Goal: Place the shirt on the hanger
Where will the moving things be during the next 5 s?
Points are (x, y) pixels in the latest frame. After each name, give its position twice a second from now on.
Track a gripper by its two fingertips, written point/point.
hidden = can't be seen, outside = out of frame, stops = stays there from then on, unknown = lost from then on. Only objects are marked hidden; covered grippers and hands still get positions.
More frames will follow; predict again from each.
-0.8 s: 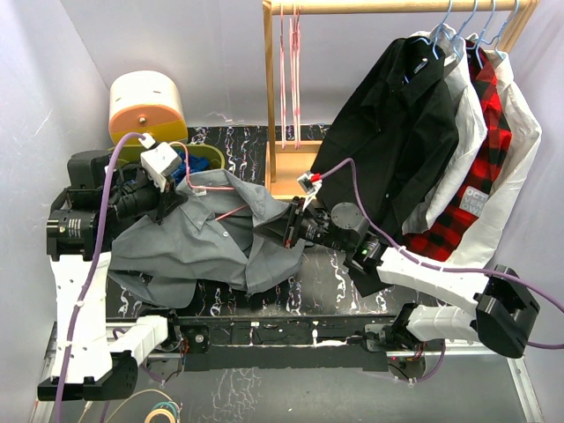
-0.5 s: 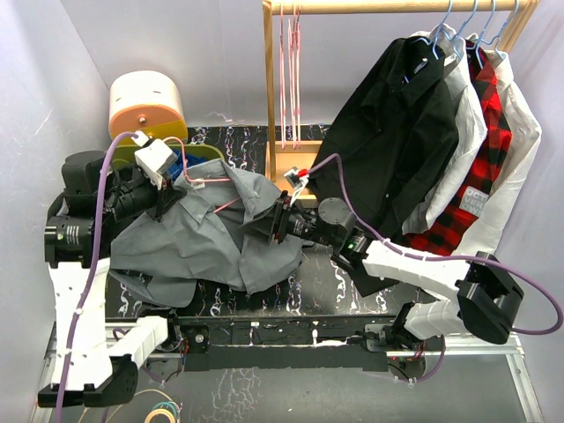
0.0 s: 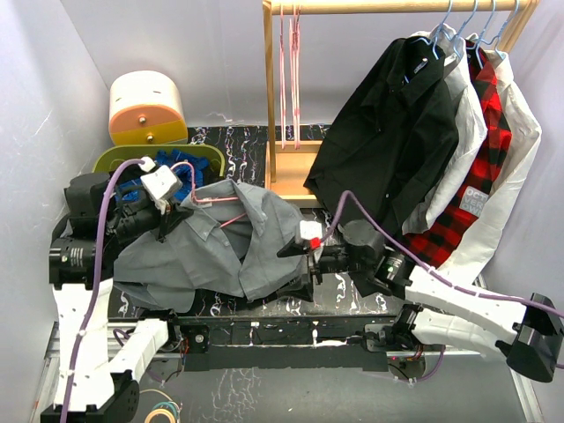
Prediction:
grey button-up shirt: (207, 248) (211, 257) (211, 262) (211, 265) (211, 264) (214, 262) (214, 258) (227, 234) (238, 234) (252, 244) (306, 213)
pink wire hanger: (205, 216) (209, 233) (207, 238) (205, 239) (204, 236) (195, 230) (194, 224) (233, 189) (273, 194) (303, 208) (365, 159)
robot's left gripper: (192, 208)/(193, 210) (196, 226)/(197, 228) (193, 229)/(194, 231) (190, 234)/(191, 237) (190, 230)/(190, 233) (190, 219)/(191, 221) (191, 209)/(192, 211) (184, 199)/(205, 235) (184, 183)/(206, 216) (163, 169)/(194, 191) (151, 178)/(185, 196)
robot's right gripper: (276, 290)/(276, 254) (303, 249)/(308, 215) (286, 225)/(278, 194) (265, 228)/(256, 199) (251, 228)/(245, 218) (234, 233)/(233, 230) (230, 226)/(231, 223) (271, 210)/(273, 208) (308, 224)/(310, 222) (330, 242)/(331, 241) (371, 201)/(374, 201)

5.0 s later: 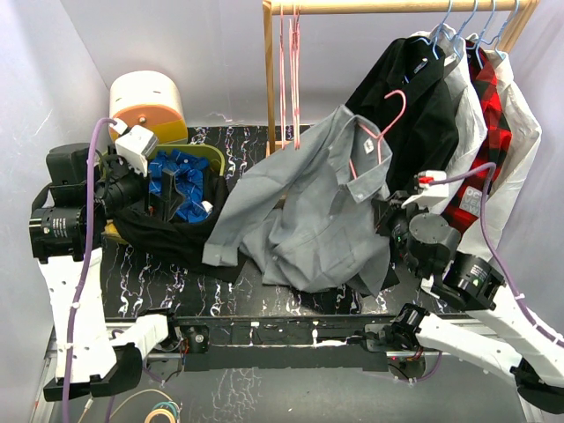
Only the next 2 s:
grey button-up shirt: (308, 211) (324, 186) (345, 149) (348, 148) (348, 157)
pink wire hanger: (368, 156) (369, 112) (388, 65) (386, 59) (387, 68)
robot's left gripper: (151, 179)/(185, 196) (154, 192)/(187, 207) (156, 212)/(189, 225) (133, 206)/(172, 210) (123, 201)/(164, 203)
robot's right gripper: (373, 199)/(375, 199) (387, 144)/(389, 144) (393, 107)/(396, 108) (388, 97)/(391, 98) (380, 105)/(417, 109)

